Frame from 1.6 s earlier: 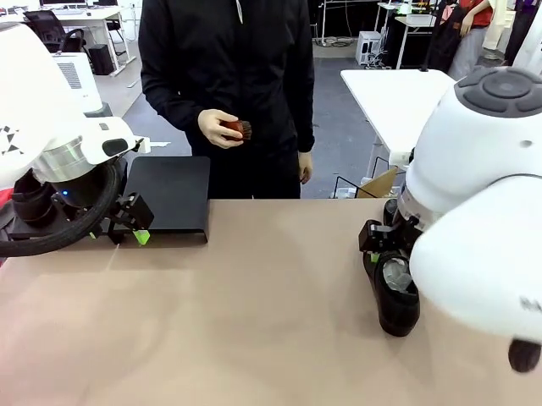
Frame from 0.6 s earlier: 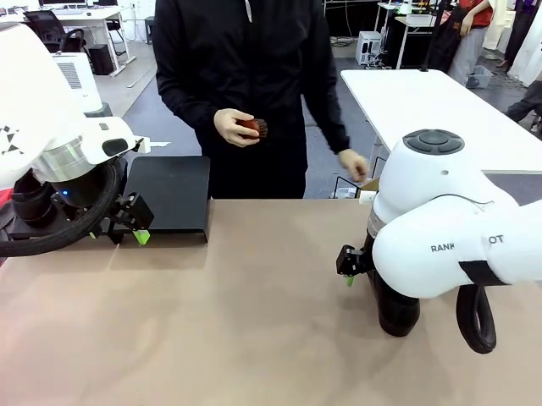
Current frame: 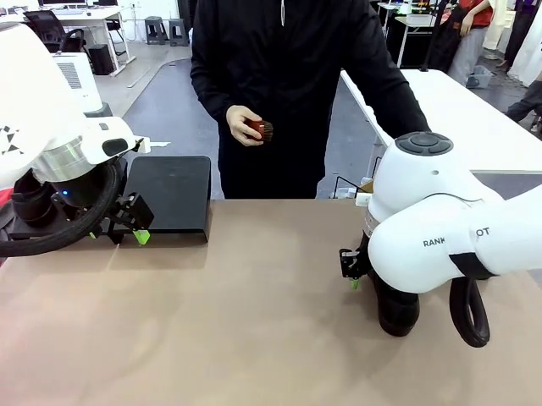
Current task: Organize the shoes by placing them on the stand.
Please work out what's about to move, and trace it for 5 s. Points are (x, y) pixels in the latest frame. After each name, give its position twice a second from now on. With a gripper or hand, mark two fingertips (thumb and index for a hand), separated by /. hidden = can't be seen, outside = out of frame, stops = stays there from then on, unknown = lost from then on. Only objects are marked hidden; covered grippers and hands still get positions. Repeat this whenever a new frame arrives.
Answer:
black leather shoe: (390, 284) (391, 286) (372, 287) (325, 286) (298, 294) (276, 303) (255, 313) stops
black leather shoe: hidden hidden (495, 190) hidden hidden hidden (302, 106) (307, 105) (310, 105) (309, 109) (307, 111)
brown wooden shoe brush: (259, 131) (262, 133) (258, 132) (245, 128) (257, 116) (275, 102) (293, 87) (295, 90) (297, 92) (299, 93) (298, 97)
hand on the left: (261, 119)/(261, 137) (264, 120)/(265, 139) (260, 120)/(262, 138) (246, 117)/(249, 134) (260, 105)/(261, 121) (282, 90)/(279, 106) (304, 75)/(297, 90) (305, 77)/(297, 93) (307, 79)/(298, 94) (309, 81)/(300, 96) (308, 85)/(299, 100)
hand on the right: outside outside outside outside outside outside (322, 101)/(305, 131) (329, 105)/(306, 130) (332, 109)/(307, 131) (329, 115)/(306, 136) (329, 115)/(306, 137)
robot's right gripper: (382, 286)/(356, 284) (375, 288)/(371, 287) (360, 291)/(358, 290) (297, 291)/(295, 291) (307, 291)/(305, 291) (244, 320)/(242, 320) (243, 315)/(226, 315) (250, 307)/(207, 306) (257, 309)/(206, 308) (255, 307)/(205, 306) (288, 284)/(233, 278)

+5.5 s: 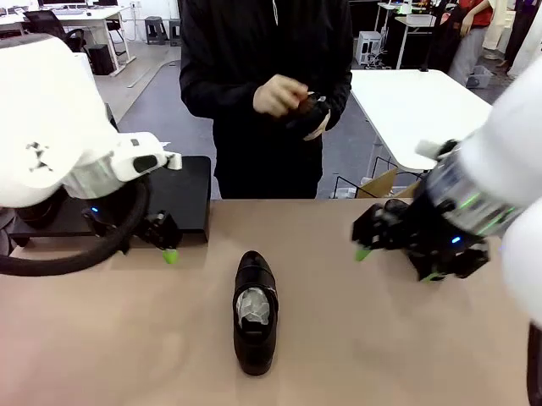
black leather shoe: (255, 313) (255, 313) (255, 313) (255, 313) (256, 314) (258, 317) (251, 310) (209, 269) (168, 227) (127, 193) (94, 169)
black leather shoe: (305, 113) (301, 103) (301, 109) (299, 119) (296, 124) (294, 129) (293, 131) (295, 124) (298, 117) (309, 109) (321, 101)
brown wooden shoe brush: (296, 101) (285, 96) (280, 96) (286, 107) (289, 116) (289, 123) (288, 127) (286, 122) (284, 116) (292, 103) (304, 87)
hand on the left: (307, 88)/(297, 104) (292, 90)/(286, 107) (293, 92)/(283, 106) (302, 104)/(290, 115) (307, 115)/(295, 125) (302, 123)/(290, 131) (298, 127)/(286, 136) (294, 117)/(288, 128) (290, 107)/(289, 121) (298, 91)/(297, 107) (311, 74)/(307, 90)
hand on the right: (328, 114)/(305, 139) (315, 116)/(303, 129) (313, 107)/(314, 125) (310, 106)/(312, 129) (308, 105)/(310, 132) (308, 109)/(312, 134) (308, 111)/(315, 135) (311, 107)/(317, 131) (315, 103)/(320, 128) (317, 92)/(322, 126) (321, 79)/(322, 127)
robot's left gripper: (169, 256)/(128, 247) (234, 290)/(187, 293) (254, 306)/(206, 309) (250, 309)/(204, 313) (245, 322)/(214, 323) (241, 324)/(232, 324) (241, 324)/(239, 324) (173, 250)/(171, 249) (119, 213)/(118, 212) (106, 203)/(104, 203) (75, 184)/(73, 184)
robot's right gripper: (417, 278)/(360, 256) (409, 288)/(351, 268) stops

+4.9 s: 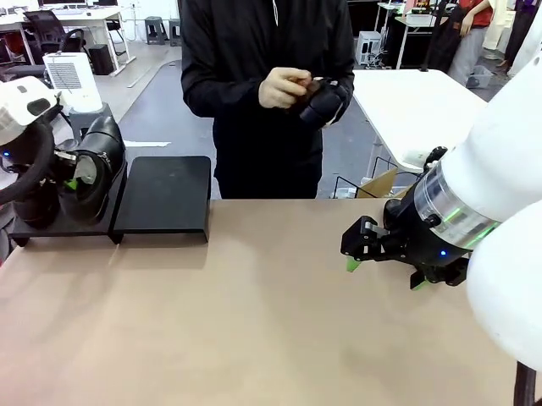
black leather shoe: (93, 170) (98, 166) (93, 173) (92, 179) (93, 184) stops
black leather shoe: (322, 101) (319, 101) (324, 96) (325, 88) (325, 92) (325, 97) (326, 102) (327, 108) (344, 116) (351, 119) (345, 112)
brown wooden shoe brush: (303, 88) (305, 83) (307, 71) (305, 69) (302, 73) (302, 77) (306, 84) (311, 90) (308, 96) (304, 99) (305, 93)
hand on the left: (310, 75)/(306, 91) (315, 67)/(310, 84) (319, 57)/(316, 73) (316, 55)/(311, 72) (315, 56)/(309, 72) (318, 59)/(311, 75) (326, 66)/(318, 81) (334, 73)/(325, 88) (330, 81)/(322, 95) (321, 84)/(314, 98) (324, 74)/(316, 89)
hand on the right: (318, 79)/(323, 127) (332, 75)/(318, 128) (346, 98)/(293, 108) (336, 113)/(296, 96) (326, 115)/(293, 99) (323, 113)/(297, 107) (332, 102)/(309, 120) (340, 92)/(320, 134) (356, 97)/(326, 138) (352, 95)/(325, 133) (346, 89)/(320, 130)
robot's left gripper: (73, 184)/(72, 184) (79, 177)/(78, 177) (74, 184)/(73, 184) (75, 191)/(73, 192) (76, 193)/(73, 194) (80, 185)/(58, 186) (82, 178)/(56, 178) (82, 182)/(57, 182) (93, 179)/(68, 178) (134, 202)/(108, 202) (145, 217)/(120, 217)

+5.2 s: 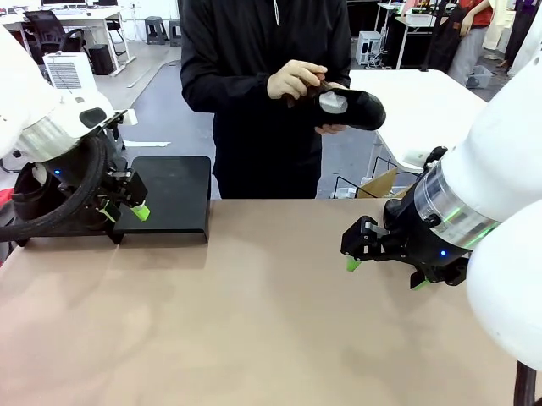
black leather shoe: (341, 108) (336, 108) (338, 106) (337, 102) (351, 101) (343, 99) (335, 93) (329, 91) (329, 81) stops
brown wooden shoe brush: (306, 90) (313, 93) (314, 92) (308, 89) (302, 98) (302, 84) (303, 76) (305, 71) (303, 72) (302, 78) (291, 84)
hand on the left: (326, 69)/(318, 84) (336, 77)/(328, 90) (337, 74)/(329, 87) (329, 71)/(321, 86) (316, 82)/(310, 96) (311, 71)/(306, 87) (316, 58)/(313, 72) (321, 48)/(317, 61) (309, 56)/(307, 73) (308, 69)/(308, 85) (296, 73)/(298, 82)
hand on the right: (343, 86)/(318, 129) (347, 87)/(326, 133) (347, 86)/(325, 132) (343, 83)/(321, 130) (343, 81)/(330, 126) (343, 86)/(311, 112) (336, 91)/(305, 110) (334, 96)/(300, 113) (334, 107)/(300, 92) (321, 101)/(303, 95) (328, 105)/(305, 91)
robot's left gripper: (145, 214)/(119, 215) (175, 232)/(151, 240) stops
robot's right gripper: (412, 284)/(354, 264) (412, 284)/(354, 264) (449, 266)/(392, 252) (469, 235)/(421, 233) (461, 232)/(417, 228) (455, 235)/(413, 235) (439, 227)/(402, 230) (454, 222)/(416, 222) (474, 212)/(436, 212) (472, 226)/(435, 226) (463, 237)/(432, 237)

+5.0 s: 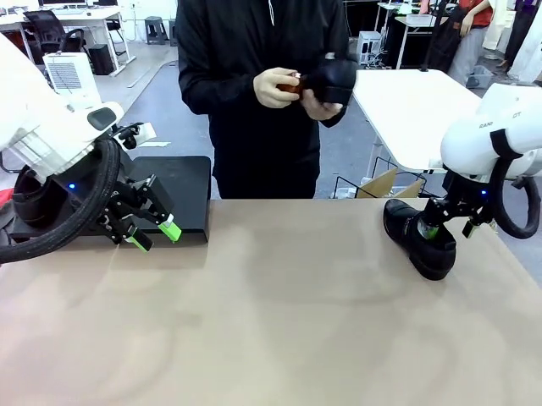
black leather shoe: (420, 239) (421, 239) (418, 238) (425, 222) (434, 208) (415, 222) (362, 245) (308, 268) (276, 290) (272, 305) (273, 312)
black leather shoe: (330, 80) (320, 98) (310, 109) (305, 105) (318, 89) (329, 89) hidden hidden (467, 233) (471, 239) (471, 239)
brown wooden shoe brush: (291, 84) (285, 93) (291, 92) (291, 99) (269, 119) (243, 128) (256, 133) (270, 138) (279, 143) (277, 144) (267, 142)
hand on the left: (296, 73)/(298, 82) (301, 78)/(292, 90) (313, 78)/(305, 88) (309, 87)/(307, 100) (272, 107)/(281, 123) (244, 117)/(250, 134) (258, 123)/(263, 140) (272, 129)/(277, 147) (281, 134)/(285, 152) (279, 135)/(282, 153) (269, 134)/(273, 152)
hand on the right: (328, 105)/(305, 91) (329, 118)/(305, 127) (328, 123)/(310, 136) (327, 106)/(308, 132) (332, 107)/(306, 119) (336, 111)/(307, 113) outside outside (445, 201)/(461, 208) (442, 201)/(462, 208) (414, 198)/(433, 204)
robot's left gripper: (176, 235)/(151, 244) (176, 235)/(151, 244) (176, 235)/(151, 244) (176, 235)/(151, 244) (176, 235)/(151, 244) (172, 232)/(147, 241) (145, 217)/(119, 227) (131, 208)/(105, 220) (135, 211)/(109, 223) stops
robot's right gripper: (463, 237)/(432, 237) (451, 244)/(437, 244) (436, 245)/(435, 245) (451, 222)/(449, 222) (458, 223)/(455, 222) (436, 219)/(433, 219) (379, 242)/(376, 241) (318, 283)/(316, 283) (296, 303)/(293, 303) (291, 313)/(287, 313) (304, 319)/(280, 315)

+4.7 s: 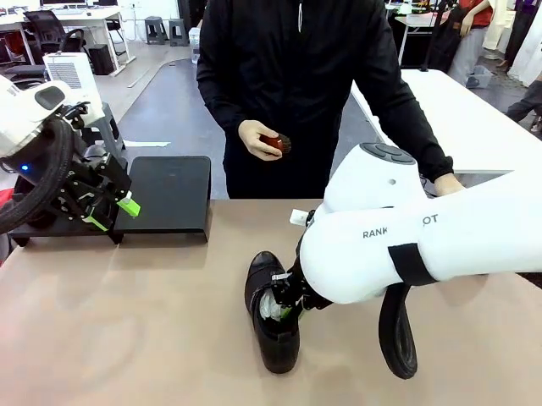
brown wooden shoe brush: (275, 144) (262, 141) (249, 139) (235, 136) (242, 142) (249, 147) (249, 149) (250, 150) hidden hidden hidden
hand on the left: (278, 135)/(280, 153) (264, 133)/(268, 151) (250, 131)/(255, 149) (235, 129)/(243, 147) (241, 136)/(247, 154) (246, 143)/(250, 162) (245, 146)/(248, 165) (246, 147)/(249, 166) outside outside outside
hand on the right: (440, 201)/(462, 207) (397, 196)/(413, 202) (353, 190)/(364, 197) (310, 184)/(314, 192) (314, 188)/(320, 194) (318, 192)/(325, 197) stops
robot's left gripper: (135, 211)/(109, 222) (135, 211)/(109, 222) (135, 211)/(109, 222) (135, 211)/(109, 222) (135, 211)/(109, 222) (135, 211)/(109, 222) (167, 228)/(140, 240) (219, 254)/(188, 268) (286, 291)/(252, 301) (308, 291)/(276, 298) (316, 294)/(286, 300)
robot's right gripper: (296, 316)/(285, 314) (308, 316)/(275, 309) (317, 311)/(271, 301) (317, 314)/(271, 304) (317, 314)/(271, 304) (347, 288)/(300, 283) (440, 266)/(394, 250) (447, 267)/(401, 250) stops

